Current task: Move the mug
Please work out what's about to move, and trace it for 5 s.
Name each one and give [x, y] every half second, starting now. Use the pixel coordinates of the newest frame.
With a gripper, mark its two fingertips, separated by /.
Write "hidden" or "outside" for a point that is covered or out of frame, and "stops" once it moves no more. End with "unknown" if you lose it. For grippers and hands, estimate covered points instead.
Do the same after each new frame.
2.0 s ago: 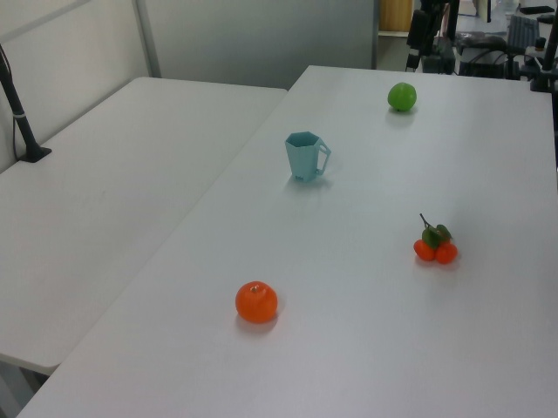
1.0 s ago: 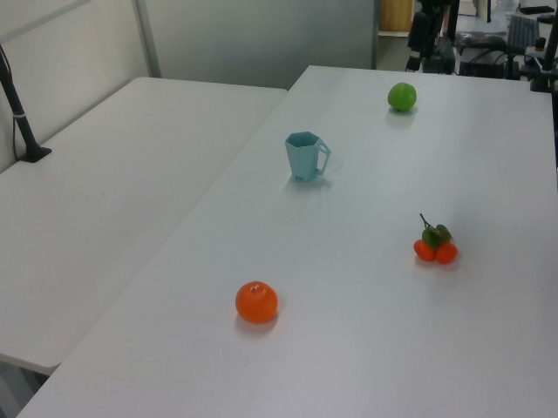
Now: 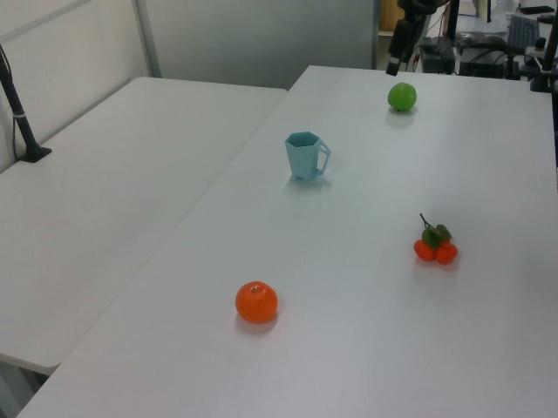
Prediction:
light blue hexagonal mug: [306, 156] [306, 156] [306, 156] [306, 156] [306, 156] [306, 156] [306, 156] [306, 156] [305, 155] [302, 142] [308, 111]
gripper: [402, 62]/[390, 74] [373, 76]/[360, 88] [355, 100]/[342, 111] [342, 125]/[331, 134] [337, 140]/[327, 150] [333, 152]/[323, 163] [331, 157]/[321, 169] [327, 159]/[320, 167] [323, 160]/[320, 164] [320, 147]/[317, 151] [322, 115]/[318, 118]

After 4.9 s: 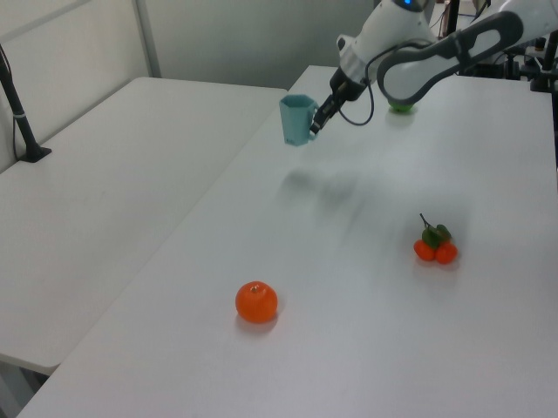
light blue hexagonal mug: [300, 119] [331, 89] [384, 107] [421, 135] [420, 156] [419, 163] [424, 165] stops
gripper: [318, 126]/[314, 130] [351, 93]/[347, 96] [408, 106]/[406, 110] [444, 132]/[443, 136] [442, 158]/[441, 163] [441, 161]/[440, 166] [451, 171]/[450, 179] [459, 156]/[457, 174] [457, 83]/[453, 98] [453, 48]/[438, 58] [415, 50]/[399, 59]

